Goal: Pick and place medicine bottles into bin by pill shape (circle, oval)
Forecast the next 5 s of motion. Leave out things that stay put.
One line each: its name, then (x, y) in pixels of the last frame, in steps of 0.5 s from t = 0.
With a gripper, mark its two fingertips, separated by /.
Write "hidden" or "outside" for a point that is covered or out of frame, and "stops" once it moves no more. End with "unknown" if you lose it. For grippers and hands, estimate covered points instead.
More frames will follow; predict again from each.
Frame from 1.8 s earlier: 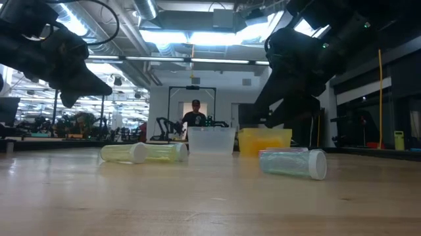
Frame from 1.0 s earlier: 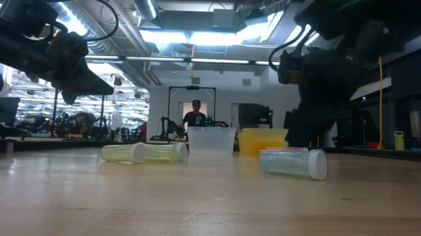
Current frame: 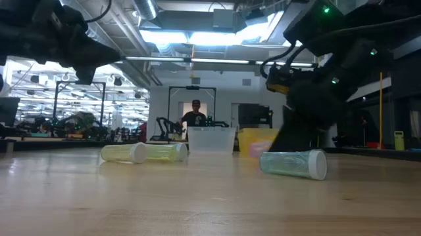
pink medicine bottle: (271, 148) (214, 93) (217, 86) (216, 102) (212, 135) (210, 147) stops
yellow medicine bottle: (124, 153) (124, 153) (124, 153) (124, 153) (124, 153) (124, 153) (123, 153) (120, 153) (120, 153) (119, 153) (159, 122)
robot's left gripper: (121, 59)/(120, 57) (130, 68)/(127, 61) (140, 85)/(136, 80) (151, 99)/(146, 96) (149, 102)/(144, 100) (116, 126)/(106, 124) (122, 133)/(113, 132) (116, 155)/(104, 157) (125, 148)/(115, 149) (112, 158)/(102, 158) (137, 136)/(134, 136)
robot's right gripper: (267, 158)/(268, 158) (207, 98)/(211, 100) (214, 90)/(219, 91) (212, 92)/(220, 96) (201, 80)/(209, 87) (193, 74)/(200, 85) (193, 74)/(201, 85) (193, 74)/(201, 85) (201, 60)/(210, 69) (207, 42)/(216, 53) (210, 32)/(218, 44)

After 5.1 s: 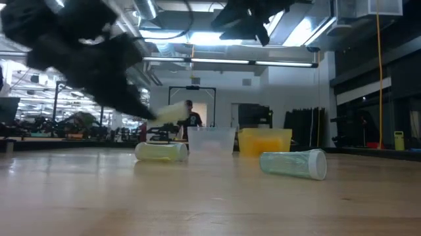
yellow medicine bottle: (167, 115) (184, 127) (201, 139) (215, 149) stops
yellow medicine bottle: (157, 152) (157, 152) (157, 152) (157, 152) (157, 152) (155, 152) (151, 153) (149, 153) stops
blue-green medicine bottle: (168, 152) (168, 152) (168, 152) (168, 152) (168, 152) (168, 152) (168, 152) (182, 139) (198, 125) (208, 105) (211, 101)
robot's left gripper: (157, 120)/(155, 119) (209, 113)/(211, 113) (206, 112)/(210, 111) (193, 108)/(196, 105) (162, 116)/(157, 114) (156, 136)/(150, 135) (165, 150)/(159, 151) (165, 154)/(160, 156) (180, 142)/(179, 143) (203, 107)/(203, 108) (199, 103)/(200, 104)
robot's right gripper: (212, 27)/(220, 39) (217, 9)/(224, 23) (221, 16)/(228, 28) (245, 45)/(252, 56) (272, 64)/(279, 75) (276, 94)/(283, 100) (276, 95)/(283, 101) (276, 95)/(283, 101) (275, 95)/(281, 101) (278, 96)/(284, 102) (271, 94)/(277, 98)

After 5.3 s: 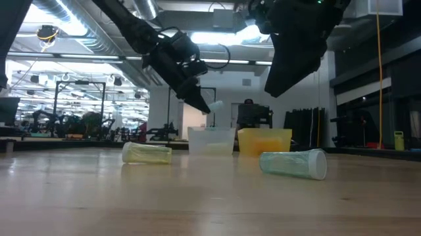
yellow medicine bottle: (147, 153) (147, 153) (147, 153) (147, 153) (147, 153) (147, 153) (147, 153) (147, 153) (148, 153) (154, 149) (167, 130)
blue-green medicine bottle: (212, 108) (207, 149) stops
robot's left gripper: (207, 111)/(207, 111) (202, 114)/(204, 114) (183, 115)/(182, 113) (104, 97)/(95, 91) (99, 84)/(89, 78) (101, 68)/(90, 62) (106, 52)/(94, 46) stops
robot's right gripper: (267, 93)/(274, 97) (273, 91)/(278, 97) (276, 86)/(284, 95) (257, 74)/(269, 87) (244, 91)/(258, 103) (210, 67)/(226, 84) (161, 84)/(177, 100) (130, 102)/(145, 107) (144, 147)/(157, 147) (152, 154)/(164, 153) (155, 152)/(163, 153)

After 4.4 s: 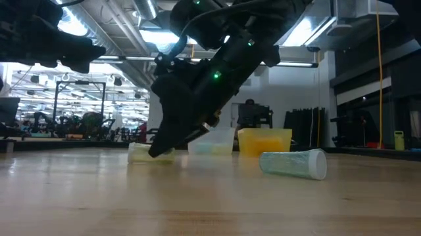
yellow medicine bottle: (151, 153) (164, 134) (177, 114) (191, 101) (201, 109) (202, 111) (208, 142) stops
robot's right gripper: (152, 155)/(164, 153) (154, 153)/(161, 154) (165, 131)/(174, 131) (189, 97)/(196, 98) (204, 110)/(211, 111) (200, 110)/(208, 112) (197, 109)/(212, 113) (194, 117)/(212, 123) (227, 130)/(249, 134) (247, 129)/(271, 136) (260, 131)/(287, 140)

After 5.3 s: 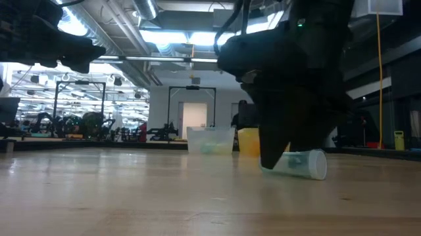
blue-green medicine bottle: (293, 164) (293, 164) (297, 163) (296, 163) (296, 163) (296, 163) (296, 163) (305, 163) (300, 153) (255, 127) (219, 106)
robot's right gripper: (268, 167)/(295, 169) (271, 173)/(291, 172) (242, 155)/(253, 155) (239, 123)/(250, 124) (283, 85)/(294, 89) (263, 87)/(288, 94) (278, 131)/(308, 132) (282, 173)/(312, 174) (289, 176)/(310, 176) (241, 140)/(253, 142) (199, 100)/(206, 101)

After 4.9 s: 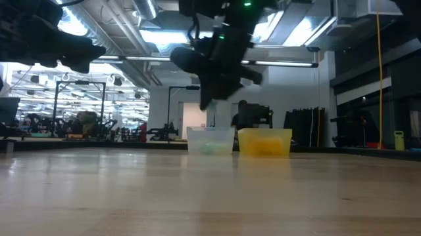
blue-green medicine bottle: (219, 107) (217, 104) (214, 134) (214, 142) stops
robot's right gripper: (205, 111)/(213, 111) (206, 102)/(212, 103) (203, 112)/(213, 113) (195, 111)/(205, 113) (200, 92)/(208, 96) (245, 99)/(244, 101) (274, 88)/(268, 90) (306, 52)/(299, 61) (344, 27)/(332, 40) (351, 37)/(338, 47) (352, 46)/(338, 55)

